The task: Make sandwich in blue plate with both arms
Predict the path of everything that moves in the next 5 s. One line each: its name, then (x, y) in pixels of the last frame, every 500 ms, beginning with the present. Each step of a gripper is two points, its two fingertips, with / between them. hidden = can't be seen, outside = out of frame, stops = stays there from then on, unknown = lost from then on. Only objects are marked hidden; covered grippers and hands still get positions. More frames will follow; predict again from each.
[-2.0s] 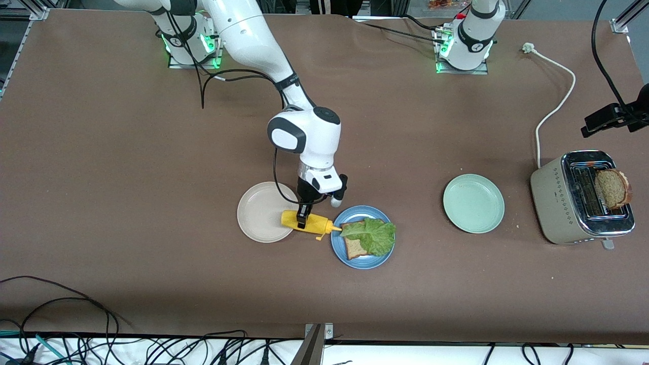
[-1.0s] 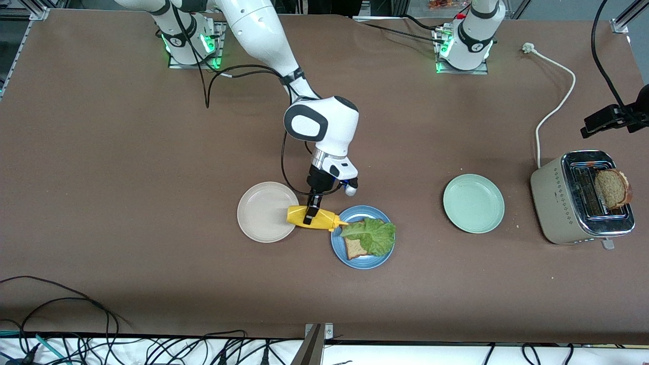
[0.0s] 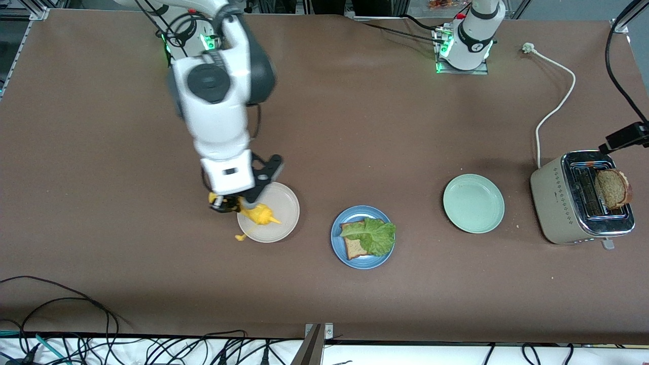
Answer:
yellow mustard bottle: (245, 208) (189, 204) (151, 190) (151, 183) (155, 180) (162, 180) (170, 181) (175, 181) stops
slice of toast: (607, 190) (607, 190) (607, 190) (607, 190) (607, 190) (607, 190) (607, 190) (607, 190) (614, 187) (631, 174) (620, 172)
robot's left gripper: (603, 150)/(641, 143) (614, 161)/(648, 151) (603, 177)/(639, 170) (608, 185)/(642, 180) (604, 187)/(636, 182) (603, 186)/(631, 182) (604, 185)/(627, 182) (611, 184)/(615, 183) (617, 182)/(620, 181) (646, 162)/outside outside
robot's right gripper: (236, 209)/(238, 206) (184, 203)/(186, 199) (157, 192)/(158, 187) (160, 182)/(160, 179) (169, 181)/(169, 177) (182, 182)/(182, 179) (183, 182)/(183, 179) (183, 186)/(183, 176) (178, 194)/(178, 170) (157, 196)/(156, 169) (119, 194)/(115, 164)

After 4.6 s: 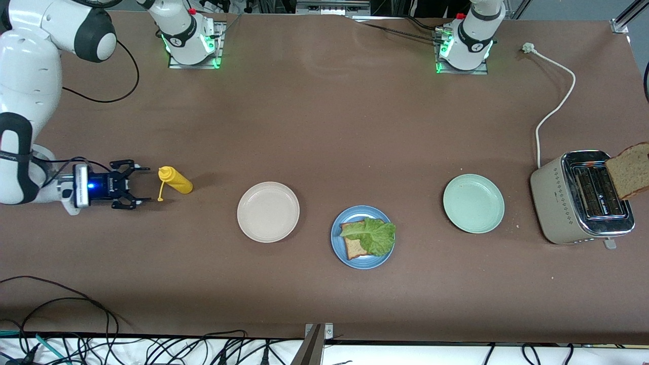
slice of toast: (635, 170) (616, 173) (598, 175) (522, 184) (437, 191) (412, 205) (387, 219) (363, 233) stops
robot's left gripper: outside outside (620, 158)/(624, 159) (534, 170)/(538, 170) (447, 180)/(449, 180) (404, 202)/(406, 201) (372, 215)/(374, 214) (370, 224)/(372, 223) (372, 229)/(374, 228) (368, 231)/(382, 226) (371, 234)/(389, 226)
robot's right gripper: (151, 196)/(150, 169) (109, 192)/(106, 162) (76, 183)/(86, 158) (71, 185)/(103, 167) (77, 187)/(115, 176) (77, 175)/(115, 166) stops

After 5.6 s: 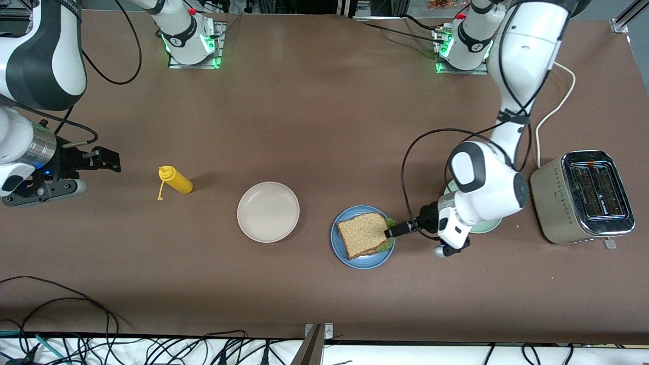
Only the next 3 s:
robot's left gripper: (386, 233)/(405, 227) (431, 213)/(454, 210) (473, 175)/(504, 175) (514, 134)/(552, 133) (543, 111)/(585, 108) (554, 109)/(596, 105) (556, 105)/(599, 101)

